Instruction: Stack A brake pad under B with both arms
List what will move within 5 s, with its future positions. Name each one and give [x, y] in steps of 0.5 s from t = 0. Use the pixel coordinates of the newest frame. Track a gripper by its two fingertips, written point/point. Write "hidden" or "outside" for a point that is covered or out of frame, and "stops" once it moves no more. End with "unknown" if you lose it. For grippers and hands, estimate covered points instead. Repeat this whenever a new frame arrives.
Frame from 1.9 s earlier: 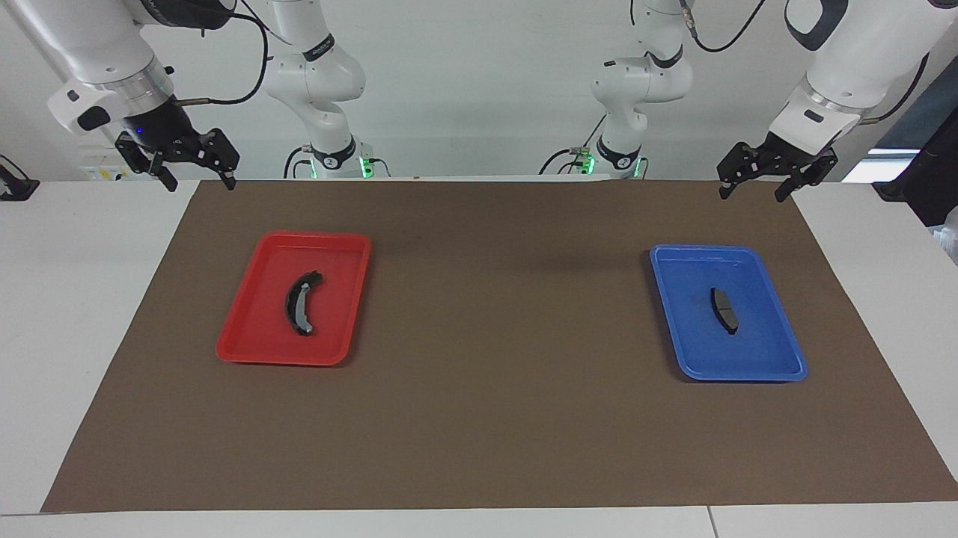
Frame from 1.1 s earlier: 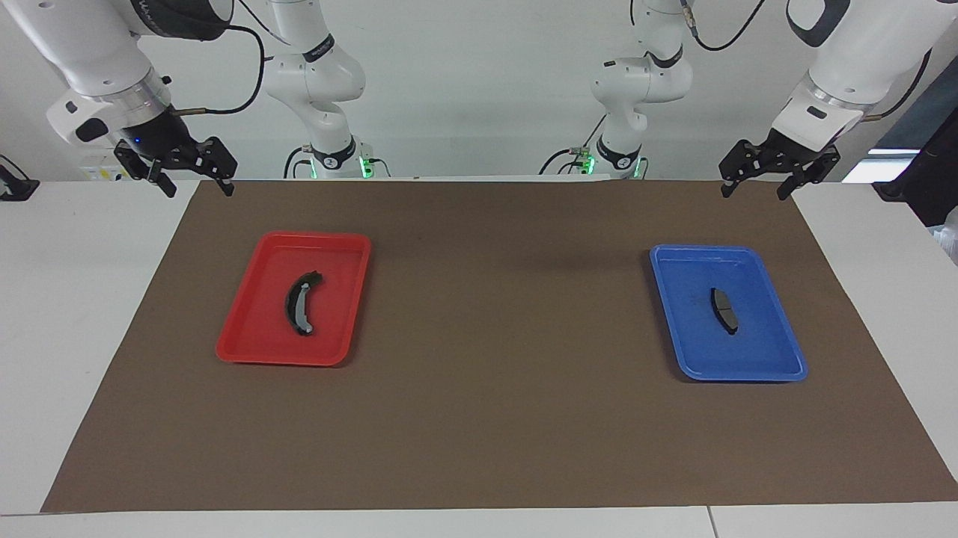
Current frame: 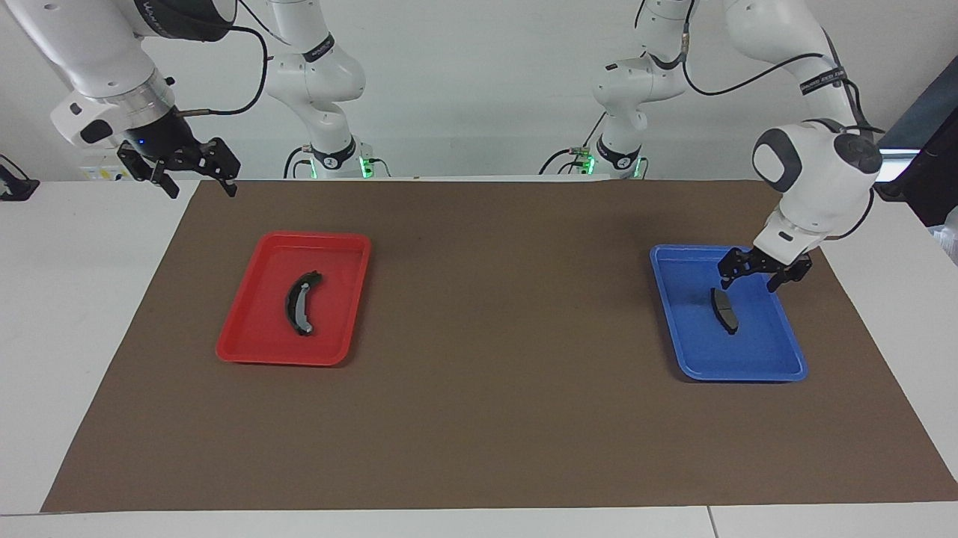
small dark brake pad: [724, 311] [724, 311] [724, 311] [728, 303] [657, 304] [561, 312] [521, 316] [513, 314] stops
robot's left gripper: [730, 284]/[773, 286] [713, 307]/[751, 309] [711, 307]/[738, 308] [726, 291]/[743, 293] [650, 295]/[667, 295] [546, 307]/[563, 306] [509, 312]/[525, 312] [499, 308]/[523, 308] [530, 308]/[571, 305] [640, 288]/[685, 285] [726, 233]/[776, 232]
robot's right gripper: [175, 193]/[229, 192] [176, 193]/[230, 192] [176, 194]/[230, 193] [176, 194]/[230, 193] [177, 197]/[231, 196] [216, 247]/[265, 245] [258, 296]/[301, 293] [278, 306]/[317, 304] [280, 304]/[316, 303] [287, 305]/[307, 304] [291, 302]/[310, 300]

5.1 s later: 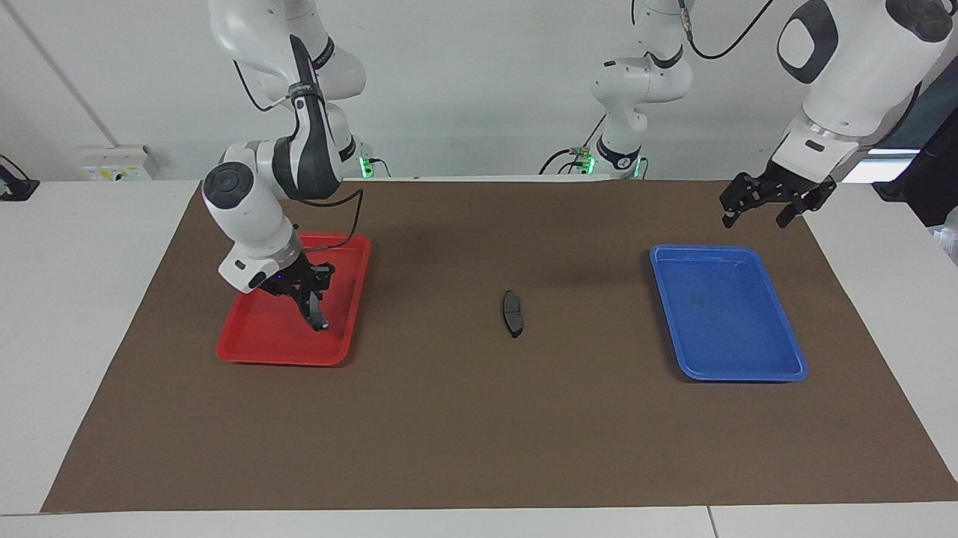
long curved grey brake pad: [311, 299] [416, 295] [493, 306] [508, 306] [512, 310] [512, 314] [515, 310] stops
robot's left gripper: [732, 222]/[782, 222] [731, 198]/[782, 198] stops
robot's right gripper: [299, 300]/[318, 298] [399, 294]/[420, 291] [474, 308]/[493, 305] [499, 305]/[517, 302] [496, 315]/[515, 312] [496, 317]/[513, 314] [499, 312]/[516, 309] [494, 309]/[525, 303] [454, 308]/[498, 302] [289, 270]/[339, 274] [186, 215]/[238, 218]

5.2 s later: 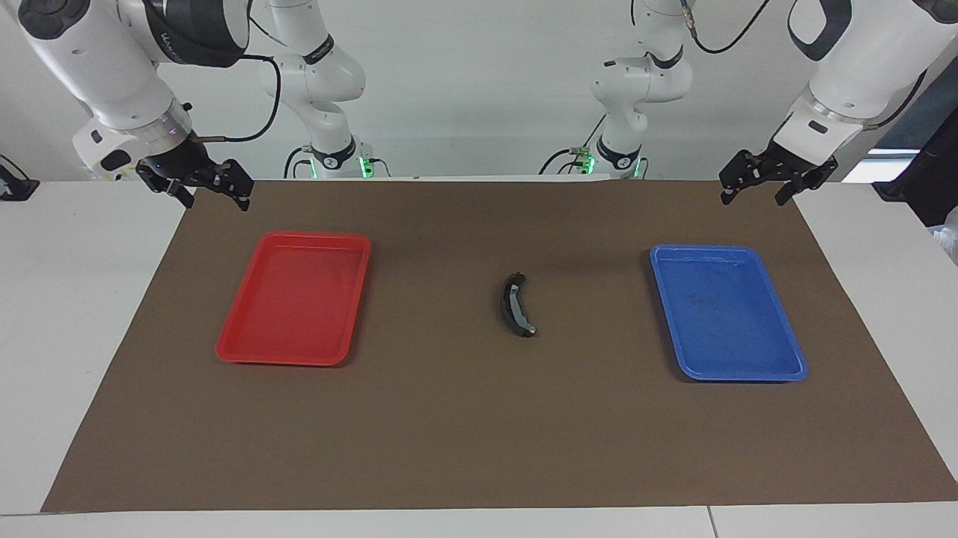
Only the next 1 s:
robot's right gripper: [190, 203]/[242, 206] [183, 197]/[233, 202] [175, 186]/[226, 190]

